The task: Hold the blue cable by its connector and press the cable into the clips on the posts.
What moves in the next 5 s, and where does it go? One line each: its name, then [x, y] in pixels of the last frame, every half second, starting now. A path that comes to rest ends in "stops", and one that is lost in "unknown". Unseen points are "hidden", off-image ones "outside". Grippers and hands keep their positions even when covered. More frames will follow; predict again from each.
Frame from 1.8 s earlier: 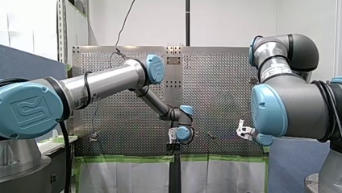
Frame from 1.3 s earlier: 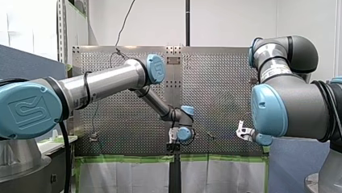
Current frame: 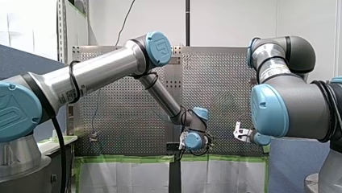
robot's left gripper: [208, 142] [213, 137] [214, 139] [213, 145] [214, 143] [213, 142] [214, 141] [213, 142] [212, 142] [213, 133] [215, 119]

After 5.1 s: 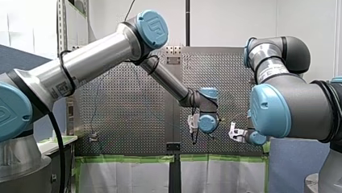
blue cable with connector: [138, 96] [137, 96] [137, 96] [136, 96] [136, 95] [137, 94] [138, 93] [140, 92] stops
robot's left gripper: [215, 117] [202, 103] [196, 96] [192, 88] [187, 82] [179, 78] [174, 85] [170, 107] [160, 130] [158, 133] [158, 133]
robot's right gripper: [239, 136] [237, 136] [237, 136] [236, 136] [238, 137] [239, 131] [239, 126] [242, 116] [240, 102] stops

